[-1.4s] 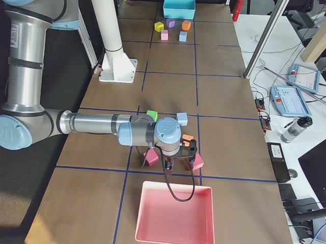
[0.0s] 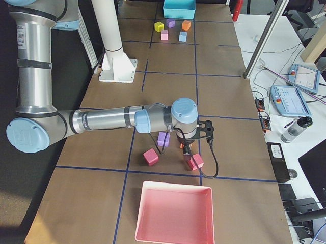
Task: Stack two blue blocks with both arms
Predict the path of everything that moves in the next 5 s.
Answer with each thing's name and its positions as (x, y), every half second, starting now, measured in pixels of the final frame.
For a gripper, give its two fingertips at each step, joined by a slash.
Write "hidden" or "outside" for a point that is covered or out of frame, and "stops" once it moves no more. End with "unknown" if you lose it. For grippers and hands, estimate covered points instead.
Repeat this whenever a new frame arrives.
light blue block: hidden hidden hidden (182, 119) (182, 119) (183, 119) (183, 107) (185, 81) (181, 69) (178, 67) (176, 70)
robot's right gripper: (187, 138)/(187, 156) (192, 115)/(194, 131) (189, 107)/(190, 120) (185, 110)/(187, 121) (182, 112)/(184, 123) (181, 116)/(182, 123) (186, 105)/(188, 111) (186, 79)/(187, 84) (181, 65)/(181, 69) (177, 66)/(176, 70) (176, 68)/(175, 72)

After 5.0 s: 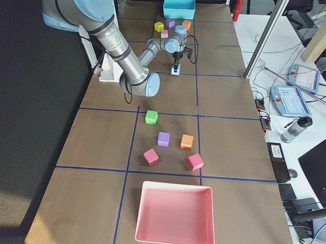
robot's left gripper: outside outside outside outside (187, 5)/(185, 9) (187, 21)/(186, 26) (186, 28)/(184, 33) (185, 32)/(184, 37) (184, 36)/(183, 40) (184, 31)/(184, 34) (187, 25)/(186, 29)
robot's right gripper: (176, 68)/(176, 72) (178, 65)/(176, 72) (187, 59)/(185, 67) (196, 65)/(195, 74) (207, 78)/(209, 89) (211, 91)/(215, 104) (211, 95)/(214, 108) (210, 96)/(214, 108) (210, 95)/(214, 108) (209, 96)/(213, 108) (200, 114)/(203, 128)

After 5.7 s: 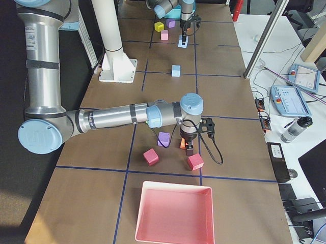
light blue block: (183, 42) (181, 51) (179, 58) (178, 62) stops
robot's left gripper: (184, 41)/(183, 45) (182, 51)/(181, 56) (179, 59)/(178, 64) (178, 62)/(178, 67) (178, 61)/(178, 67) (179, 57)/(179, 64) (179, 42)/(178, 49) (185, 21)/(182, 28) (190, 1)/(187, 7) outside outside
robot's right gripper: (186, 138)/(188, 154) (179, 146)/(179, 162) stops

